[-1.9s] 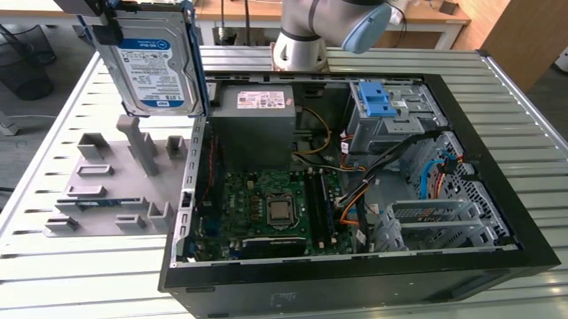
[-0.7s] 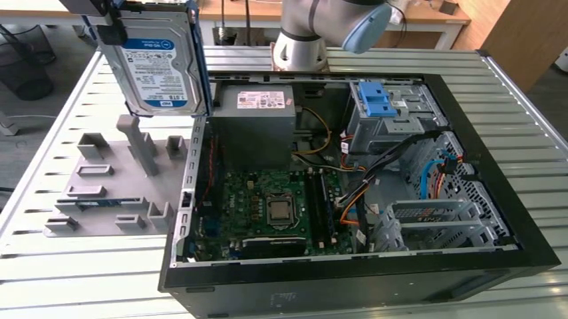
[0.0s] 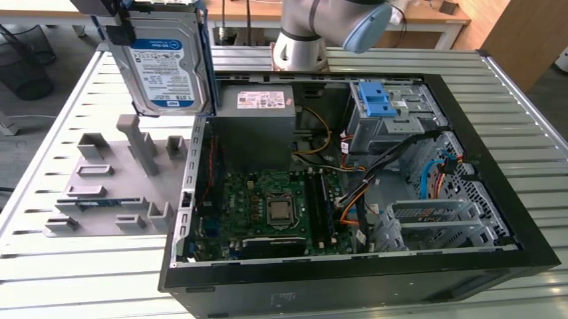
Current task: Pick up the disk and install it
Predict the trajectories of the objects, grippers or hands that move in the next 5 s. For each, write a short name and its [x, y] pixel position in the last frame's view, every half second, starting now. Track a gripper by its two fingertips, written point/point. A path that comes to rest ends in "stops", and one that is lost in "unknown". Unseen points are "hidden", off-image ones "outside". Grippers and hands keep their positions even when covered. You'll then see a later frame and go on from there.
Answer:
hard disk in blue caddy: [162, 62] [166, 62] [169, 62] [171, 62] [173, 62] [176, 62] [179, 62] [182, 62] [185, 62] [190, 62] [196, 62]
gripper: [132, 31]/[124, 44] [135, 31]/[128, 44] [138, 31]/[131, 44] [141, 31]/[135, 44] [144, 31]/[138, 44] [148, 31]/[142, 44] [150, 31]/[144, 44] [153, 31]/[147, 44] [156, 31]/[151, 44] [159, 31]/[154, 44] [168, 32]/[163, 45]

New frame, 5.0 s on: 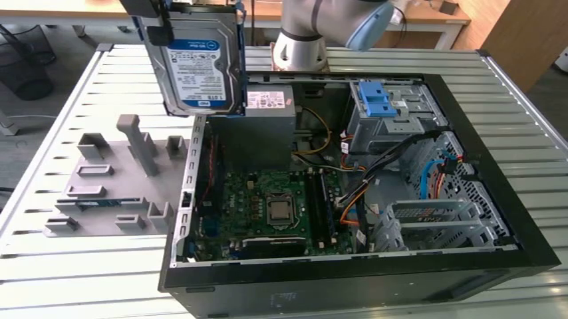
hard disk in blue caddy: [196, 62] [206, 64] [208, 68] [221, 72] [236, 75] [252, 76] [271, 77] [280, 81] [281, 89] [294, 92] [306, 94]
gripper: [168, 32]/[163, 45] [179, 33]/[174, 46] [179, 37]/[175, 51] [185, 43]/[181, 57] [206, 46]/[203, 60] [226, 47]/[224, 61] [246, 49]/[245, 62] [254, 52]/[253, 65] [254, 60]/[253, 75] [264, 64]/[264, 79] [283, 65]/[284, 80]

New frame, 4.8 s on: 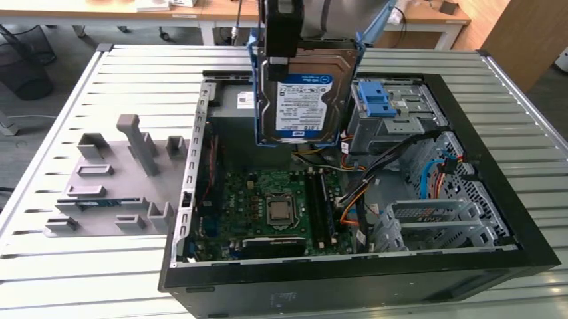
hard disk in blue caddy: [303, 94] [311, 94] [316, 94] [316, 94] [317, 96] [318, 100] [322, 109] [328, 115] [336, 117] [340, 127] [343, 137]
gripper: [276, 64]/[277, 80] [289, 65]/[290, 80] [289, 65]/[290, 80] [289, 65]/[290, 80] [289, 66]/[291, 81] [290, 72]/[292, 88] [292, 83]/[293, 100] [303, 85]/[305, 102] [309, 87]/[311, 104] [311, 97]/[313, 115] [313, 107]/[315, 127]

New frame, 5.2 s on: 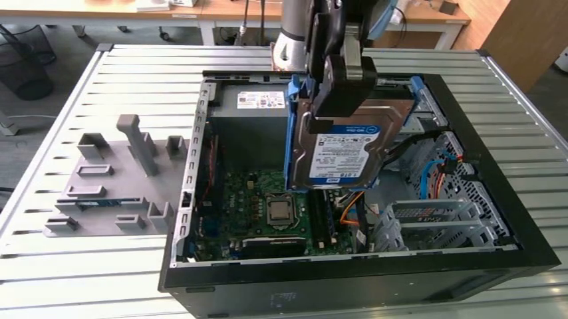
hard disk in blue caddy: [344, 141] [354, 141] [362, 142] [365, 147] [368, 153] [372, 159] [379, 163] [395, 166] [405, 167] [408, 167] [415, 167]
gripper: [313, 110]/[316, 130] [321, 111]/[324, 131] [332, 112]/[336, 132] [334, 114]/[339, 134] [336, 122]/[341, 143] [339, 128]/[344, 150] [348, 132]/[354, 154] [362, 135]/[368, 157] [377, 136]/[385, 159] stops

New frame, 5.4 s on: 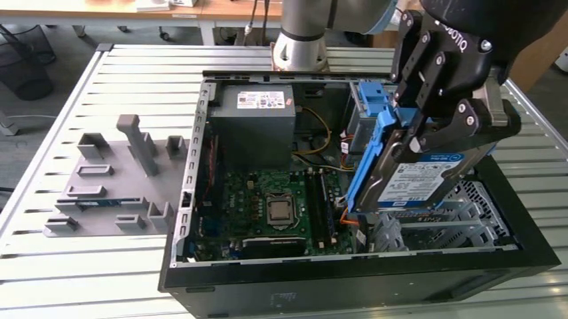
hard disk in blue caddy: [422, 167] [430, 167] [437, 167] [444, 167] [449, 167] [454, 168] [459, 169] [463, 170] [466, 171] stops
gripper: [392, 136]/[400, 159] [408, 136]/[417, 158] [419, 136]/[429, 158] [421, 136]/[430, 158] [424, 136]/[434, 158] [428, 138]/[438, 160] [437, 140]/[447, 162] [441, 141]/[452, 163] [446, 142]/[457, 164] [449, 143]/[460, 165] [449, 146]/[460, 167]

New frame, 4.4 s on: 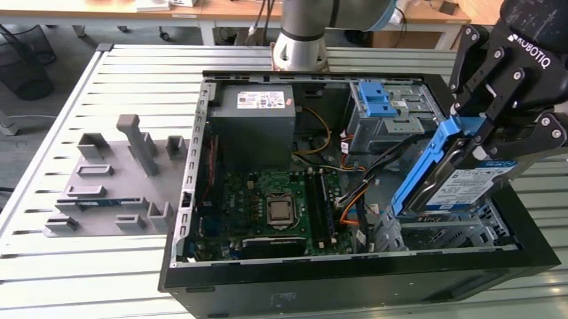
hard disk in blue caddy: [470, 172] [469, 173] [469, 175] [469, 177] [469, 178] [469, 178] [469, 180] [467, 181] [465, 182] stops
gripper: [448, 143]/[460, 165] [449, 145]/[460, 167] [448, 147]/[459, 169] [448, 148]/[459, 170] [448, 148]/[459, 170] [449, 150]/[460, 171] [449, 151]/[460, 172] [448, 152]/[459, 174] [446, 154]/[457, 176] [444, 157]/[455, 178] [443, 159]/[453, 180]

